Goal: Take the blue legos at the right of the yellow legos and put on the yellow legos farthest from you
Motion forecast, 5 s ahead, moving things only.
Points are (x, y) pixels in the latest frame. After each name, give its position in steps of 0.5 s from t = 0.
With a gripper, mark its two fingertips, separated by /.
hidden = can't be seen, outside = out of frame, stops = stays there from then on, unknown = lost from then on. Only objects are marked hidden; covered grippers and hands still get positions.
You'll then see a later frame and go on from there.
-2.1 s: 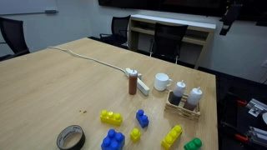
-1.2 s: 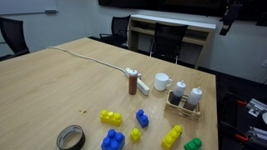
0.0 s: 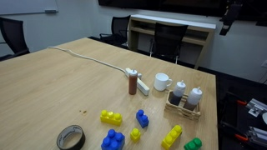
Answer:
gripper: (225, 32)/(222, 35) (202, 40)/(201, 46) (193, 40)/(192, 48) (184, 47)/(183, 56) (161, 60)/(160, 70) (157, 62)/(155, 73) (157, 70)/(154, 81) (156, 83)/(149, 95) (156, 84)/(147, 96) (152, 97)/(137, 104) (151, 98)/(135, 105)

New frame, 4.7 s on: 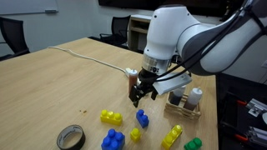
blue two-stud lego brick: (142, 119) (142, 119) (142, 119) (142, 119) (142, 119) (142, 119) (143, 119) (143, 117) (137, 112) (132, 106) (127, 103)
gripper: (151, 99)/(136, 106) (152, 101)/(137, 108) (151, 106)/(138, 116) (150, 108)/(138, 119) (148, 106)/(134, 113) (151, 112)/(135, 118) (148, 115)/(139, 118) (146, 116)/(140, 118) (140, 108)/(134, 111) (135, 99)/(130, 102) (127, 98)/(124, 103)

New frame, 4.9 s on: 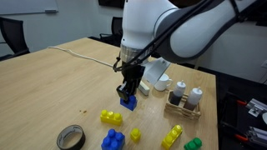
blue two-stud lego brick: (129, 102) (125, 105) (121, 108) (117, 111) (115, 110) (111, 107) (110, 109) (112, 110) (116, 114) (116, 112) (116, 110)
gripper: (130, 98)/(126, 102) (120, 101)/(117, 107) (117, 107)/(115, 113) (117, 107)/(116, 112) (115, 105)/(113, 111) (112, 102)/(108, 107) (111, 104)/(108, 110) (113, 106)/(110, 111) (117, 110)/(114, 115) (118, 109)/(115, 114) (116, 106)/(112, 110)

